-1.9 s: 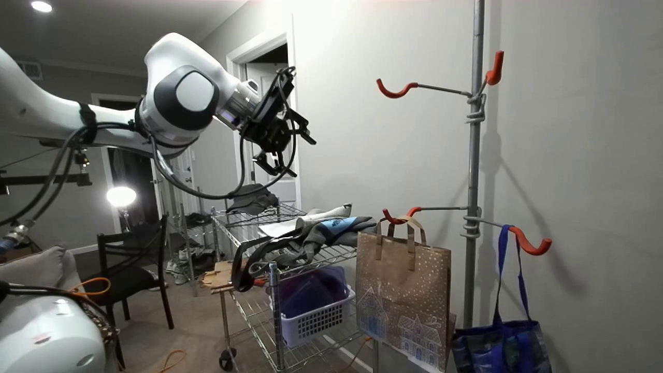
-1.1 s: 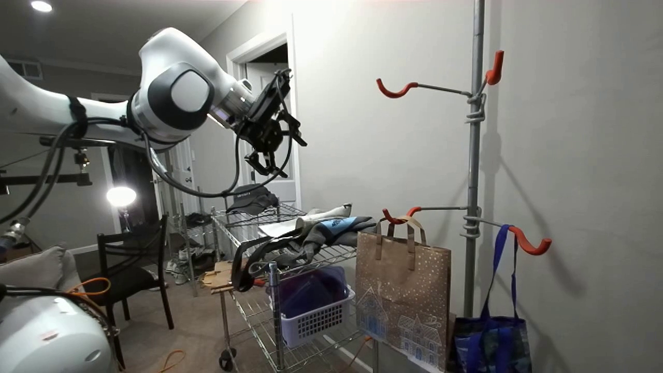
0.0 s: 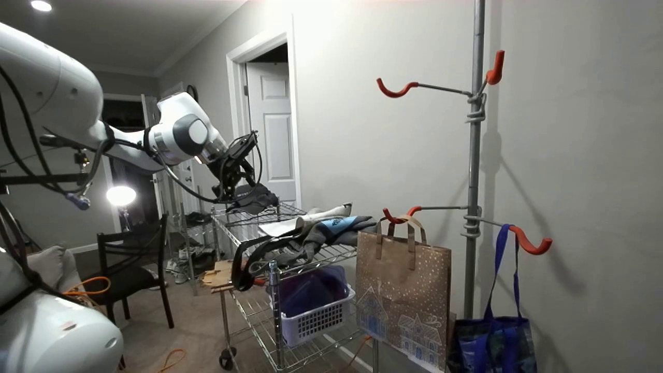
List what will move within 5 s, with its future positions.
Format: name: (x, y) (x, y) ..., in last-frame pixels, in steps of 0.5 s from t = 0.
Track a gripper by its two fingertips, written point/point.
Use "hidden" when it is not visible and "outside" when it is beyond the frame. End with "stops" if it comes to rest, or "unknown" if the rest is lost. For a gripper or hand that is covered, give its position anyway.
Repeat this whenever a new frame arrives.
gripper: (254, 187)/(240, 206) (253, 204)/(246, 221) (252, 223)/(252, 237) (259, 232)/(267, 244) (260, 231)/(270, 245) (258, 230)/(268, 244) (259, 234)/(269, 249) (252, 238)/(256, 248) (248, 241)/(248, 243) (250, 240)/(250, 240) (266, 183)/(266, 183)

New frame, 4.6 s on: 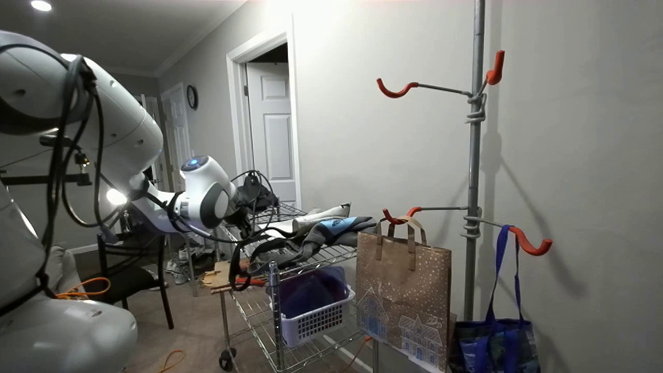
white tote bag with black lettering: (297, 226) (297, 216) (296, 206) (288, 193) (280, 181) (294, 170) (315, 160) (356, 160) (383, 168) (390, 173) (396, 181)
gripper: (253, 235)/(253, 235) (269, 171)/(269, 171) (275, 133)/(275, 133) (264, 98)/(264, 98) (269, 74)/(269, 75) (281, 46)/(281, 47) (303, 19)/(303, 19) (345, 19)/(345, 20) (372, 25)/(372, 25) (385, 34)/(385, 34) (400, 44)/(400, 44)

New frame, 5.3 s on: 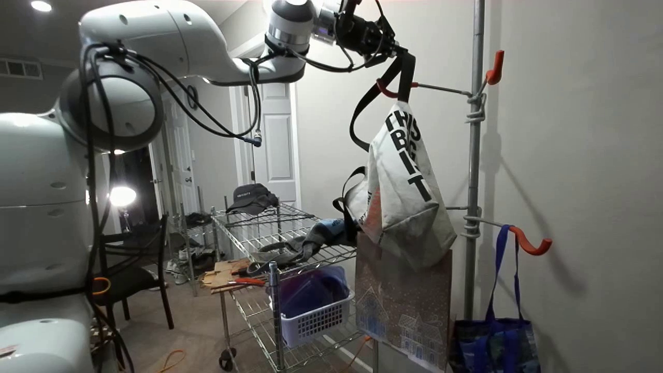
white tote bag with black lettering: (400, 189) (402, 198) (391, 223) (386, 238) stops
gripper: (407, 54)/(407, 54) (411, 67)/(411, 67) (408, 58)/(404, 70) (376, 43)/(370, 68) (340, 64)/(336, 90) (322, 114)/(316, 136) (302, 162)/(294, 181) (274, 187)/(267, 203) (270, 216)/(259, 232) (273, 228)/(258, 244) (277, 246)/(259, 261)

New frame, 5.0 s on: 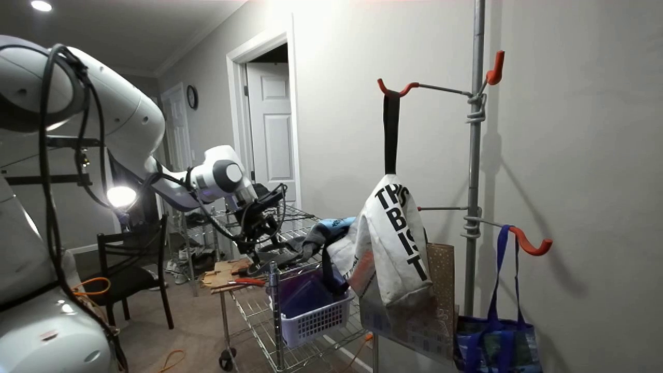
gray tote bag with blue print: (321, 236) (321, 236) (321, 236) (320, 229) (319, 217) (318, 205) (304, 194) (287, 183) (289, 166) (302, 153) (343, 168)
gripper: (277, 246)/(259, 261) (274, 249)/(260, 261) (271, 253)/(266, 257) (269, 252)/(268, 253) (276, 196)/(275, 197) (279, 138)/(279, 139) (281, 87)/(281, 87) (285, 56)/(285, 57) (295, 34)/(295, 35) outside outside

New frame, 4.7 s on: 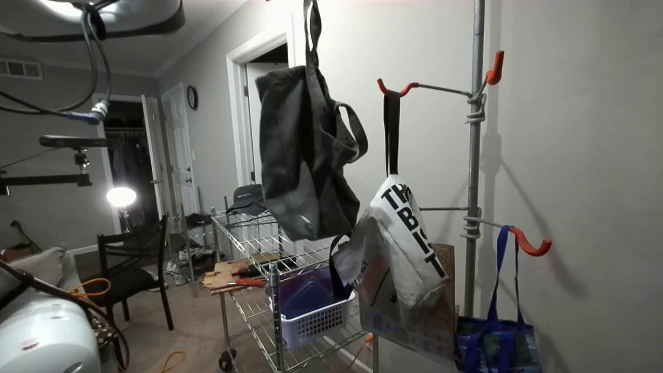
gray tote bag with blue print: (307, 149) (362, 178) (411, 201) (430, 200) (456, 219) (492, 219) (491, 210) (504, 215) (502, 224) (497, 237) (495, 253)
gripper: outside outside outside outside (480, 4)/(479, 5) outside (498, 21)/(497, 23) (511, 32)/(510, 34) (507, 35)/(506, 36) (499, 53)/(498, 54) (507, 44)/(503, 52)

